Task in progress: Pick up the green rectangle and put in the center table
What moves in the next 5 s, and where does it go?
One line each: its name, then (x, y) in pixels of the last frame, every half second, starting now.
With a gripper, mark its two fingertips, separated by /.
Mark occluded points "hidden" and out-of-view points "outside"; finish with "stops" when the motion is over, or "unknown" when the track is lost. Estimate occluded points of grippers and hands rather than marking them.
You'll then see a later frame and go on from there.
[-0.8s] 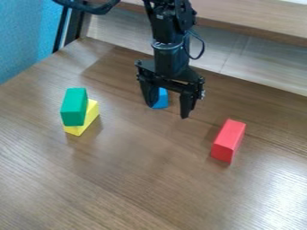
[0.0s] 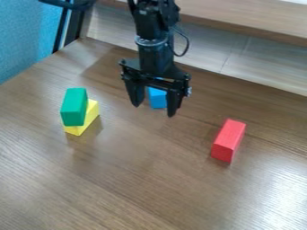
green rectangular block: (74, 107) (74, 107) (74, 107) (74, 107) (72, 107) (89, 109) (118, 112) (144, 118) (153, 139) (159, 156) (159, 156)
black robot gripper: (136, 106)/(171, 116) (97, 92)/(134, 99) (65, 96)/(104, 99) (51, 106)/(88, 104) (54, 113)/(85, 110) (74, 115)/(101, 116) (105, 116)/(130, 121) (130, 120)/(154, 130) (135, 140)/(162, 151) (140, 150)/(169, 163) (142, 124)/(176, 136)

